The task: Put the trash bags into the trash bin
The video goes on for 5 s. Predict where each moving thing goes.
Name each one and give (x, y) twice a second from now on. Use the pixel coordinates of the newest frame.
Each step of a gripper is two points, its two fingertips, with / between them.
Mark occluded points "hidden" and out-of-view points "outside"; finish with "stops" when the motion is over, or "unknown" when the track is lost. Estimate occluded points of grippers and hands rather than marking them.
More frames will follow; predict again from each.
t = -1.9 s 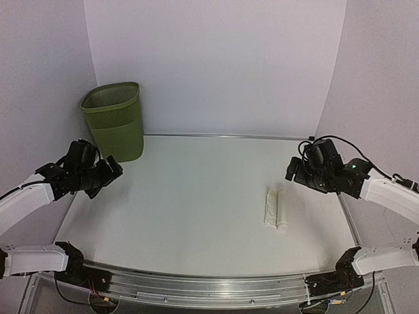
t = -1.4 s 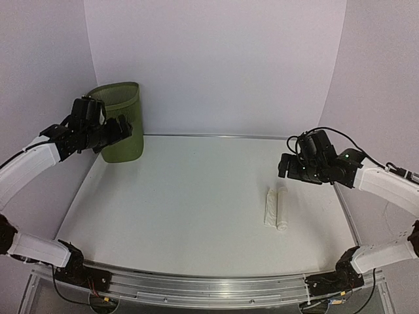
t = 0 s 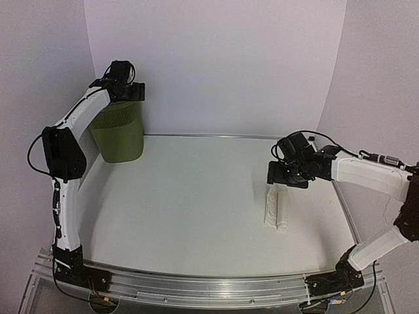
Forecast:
green trash bin: (115, 122) (115, 122) (114, 124) (126, 134) (166, 152) (180, 156) stops
roll of white trash bags: (280, 209) (280, 209) (280, 209) (280, 209) (280, 209) (280, 209) (280, 209) (281, 209) (280, 210) (263, 215) (229, 220)
single white trash bag: (271, 208) (271, 208) (271, 208) (271, 208) (271, 208) (271, 208) (271, 208) (271, 208) (271, 209) (253, 217) (216, 227)
robot's left gripper: (122, 96)/(142, 94) (131, 96)/(140, 96) (135, 96)/(136, 96) (148, 103)/(149, 103) (195, 124)/(196, 124) (217, 135)/(218, 135) (208, 130)/(239, 131) (175, 115)/(202, 115) (158, 202)/(174, 210) (171, 223)/(190, 225) (176, 228)/(192, 225)
robot's right gripper: (269, 176)/(292, 179) (268, 179)/(289, 182) (269, 179)/(290, 182) (273, 177)/(295, 180) (275, 178)/(296, 180) (279, 182)/(300, 184) (278, 183)/(301, 187) (276, 202)/(296, 203) (276, 208)/(292, 210) (263, 218)/(267, 219) (222, 220)/(225, 221)

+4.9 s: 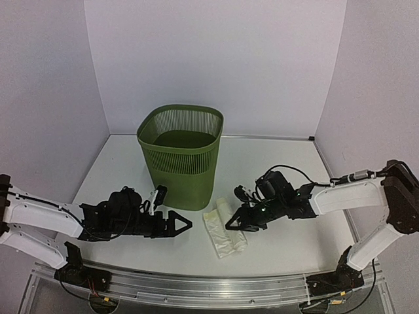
roll of white trash bags: (231, 224) (222, 205) (222, 210) (218, 223) (214, 235) (233, 237) (243, 233) (240, 232) (238, 232) stops
single white trash bag: (219, 232) (206, 212) (207, 215) (204, 224) (205, 234) (225, 236) (215, 228) (200, 229) (192, 230) (188, 231) (184, 231)
robot's left gripper: (174, 227)/(191, 224) (191, 228)/(202, 226) (207, 224)/(210, 223) (207, 231)/(207, 231) (207, 240)/(207, 240) (232, 234)/(232, 234) (204, 221)/(204, 221) (165, 227)/(165, 227) (140, 232)/(140, 232) (141, 237)/(142, 237) (131, 229)/(131, 229)
robot's right gripper: (228, 226)/(231, 227) (218, 207)/(220, 208) (218, 209)/(220, 210) (220, 220)/(225, 223) (213, 231)/(229, 233) (225, 221)/(247, 223) (231, 225)/(254, 225) (234, 229)/(255, 227) (244, 224)/(266, 222) (232, 216)/(256, 214) (227, 226)/(250, 221)

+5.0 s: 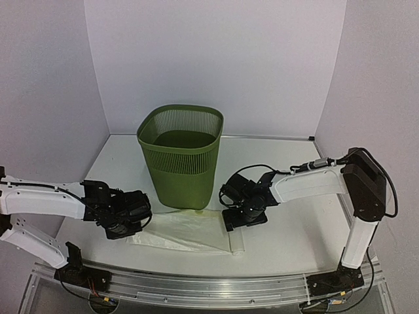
roll of white trash bags: (235, 232) (240, 231) (246, 230) (245, 230) (248, 231) (251, 229) (248, 229) (246, 229) (246, 230) (254, 227) (258, 225)
single white trash bag: (184, 231) (186, 230) (187, 230) (187, 230) (186, 229) (182, 228) (186, 229) (182, 228) (175, 227) (179, 225) (189, 228)
robot's left gripper: (129, 228)/(130, 228) (122, 220)/(122, 220) (121, 219)/(121, 219) (121, 219)/(121, 219) (115, 221)/(115, 221) (106, 218)/(106, 218) (115, 215)/(115, 215) (113, 215)/(114, 215) (99, 219)/(99, 218) (99, 213)/(99, 213) (109, 209)/(109, 209)
robot's right gripper: (228, 226)/(251, 221) (245, 221)/(269, 219) (265, 210)/(289, 212) (238, 225)/(260, 221) (244, 224)/(265, 221) (268, 222)/(290, 221) (246, 211)/(272, 209) (239, 227)/(250, 224) (239, 229)/(256, 225) (257, 220)/(277, 217) (279, 217)/(300, 217)

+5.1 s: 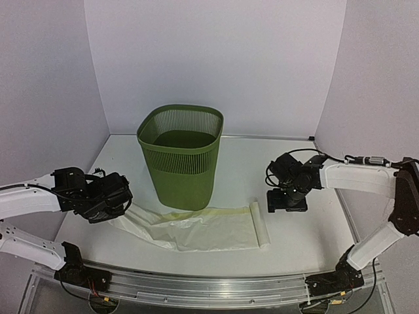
roll of white trash bags: (259, 224) (259, 225) (257, 222) (260, 224) (270, 220) (274, 217) (274, 213) (274, 209) (275, 206) (274, 199) (274, 196)
single white trash bag: (191, 229) (192, 229) (183, 230) (186, 235) (196, 237) (199, 235) (198, 234) (198, 232) (198, 231) (196, 229) (195, 228)
robot's left gripper: (112, 208)/(113, 208) (114, 209)/(114, 209) (94, 213)/(122, 205) (152, 188)/(177, 192) (215, 203)/(223, 222) (232, 200)/(233, 223) (234, 215)/(234, 215) (232, 208)/(232, 208) (228, 205)/(228, 205) (222, 237)/(222, 237) (208, 224)/(209, 224)
robot's right gripper: (269, 209)/(290, 209) (247, 221)/(265, 218) (253, 221)/(258, 220) (251, 218)/(255, 217) (265, 216)/(267, 214) (266, 212)/(267, 210) (270, 204)/(271, 202) (267, 202)/(271, 201) (266, 201)/(270, 200) (276, 193)/(281, 195) (278, 187)/(283, 189)

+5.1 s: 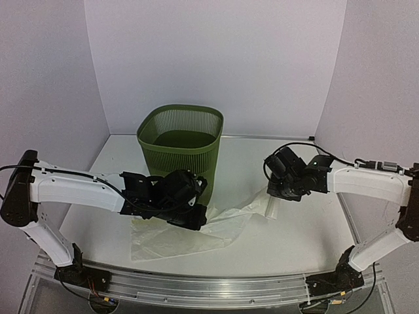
roll of white trash bags: (274, 196) (286, 185) (302, 181) (311, 178) (312, 182) (301, 194) (290, 208) stops
single white trash bag: (195, 228) (198, 222) (209, 218) (205, 215) (195, 219) (194, 218) (198, 213) (208, 209) (215, 211) (208, 199) (194, 187)
robot's left gripper: (203, 222)/(204, 222) (184, 221)/(184, 221) (162, 228)/(163, 228) (142, 221)/(142, 221) (129, 218)/(130, 218) (154, 184)/(154, 184) (180, 172)/(180, 172) (194, 156)/(194, 157) (208, 162)/(209, 162) (193, 135)/(193, 135) (173, 114)/(173, 114)
robot's right gripper: (276, 188)/(281, 189) (289, 177)/(294, 178) (298, 173)/(303, 173) (312, 168)/(317, 167) (318, 170)/(323, 169) (292, 202)/(297, 202) (278, 206)/(297, 207) (268, 170)/(283, 175) (237, 170)/(237, 167) (234, 216)/(234, 213) (232, 223)/(233, 220)

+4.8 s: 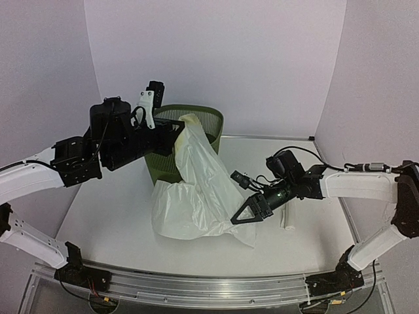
single white trash bag: (200, 192) (185, 178) (171, 174) (154, 174) (149, 166) (163, 171) (200, 198) (226, 205) (242, 220) (233, 243) (233, 249)
robot's left gripper: (182, 125)/(182, 125) (161, 105)/(161, 105) (142, 104)/(142, 104) (136, 106)/(136, 105) (128, 104)/(129, 104) (122, 100)/(123, 100) (176, 148)/(176, 148) (213, 126)/(214, 126) (196, 215)/(196, 215) (177, 244)/(184, 246) (166, 204)/(189, 210)
robot's right gripper: (232, 221)/(234, 219) (230, 226)/(233, 218) (218, 226)/(224, 209) (191, 233)/(198, 215) (168, 221)/(168, 221) (220, 183)/(220, 183) (284, 162)/(284, 162) (323, 114)/(323, 114) (293, 214)/(293, 214) (277, 247)/(288, 247) (278, 188)/(298, 186)

